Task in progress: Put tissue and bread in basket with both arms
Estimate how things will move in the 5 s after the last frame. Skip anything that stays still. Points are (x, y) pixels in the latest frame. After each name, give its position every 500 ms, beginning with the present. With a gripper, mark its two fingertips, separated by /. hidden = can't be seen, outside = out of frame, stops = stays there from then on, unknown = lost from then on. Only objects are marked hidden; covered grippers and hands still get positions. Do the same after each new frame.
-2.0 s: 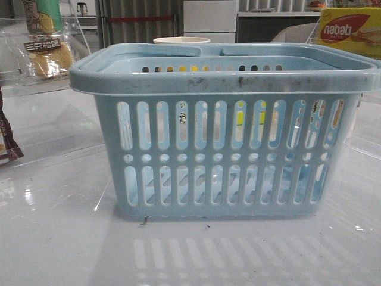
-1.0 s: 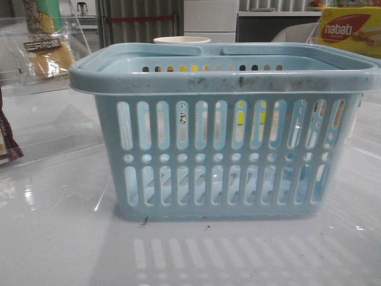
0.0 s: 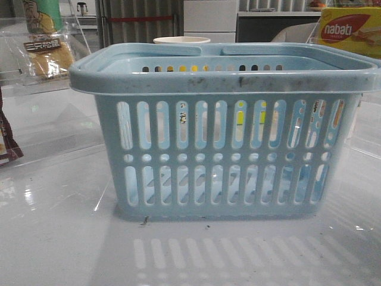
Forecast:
black tissue pack: hidden hidden hidden hidden hidden hidden hidden (255, 69) (265, 158) (261, 188) (261, 188)
right gripper: outside outside outside outside outside outside outside (244, 49)/(277, 50) (227, 69)/(275, 69) outside outside

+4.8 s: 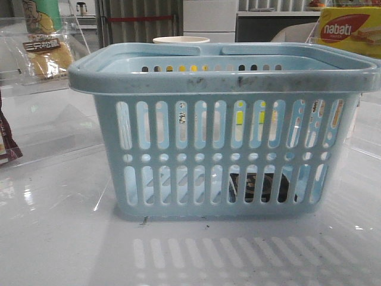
bread in clear wrapper: (46, 55) (46, 55) (46, 55) (47, 55) (51, 55) (51, 48) (44, 30) hidden hidden hidden (171, 139)
left gripper: outside outside (32, 38)/(0, 36) (46, 54)/(6, 56) (48, 58)/(15, 60) (40, 48)/(17, 49) (29, 23)/(11, 22) outside outside outside (188, 55)/(151, 49)

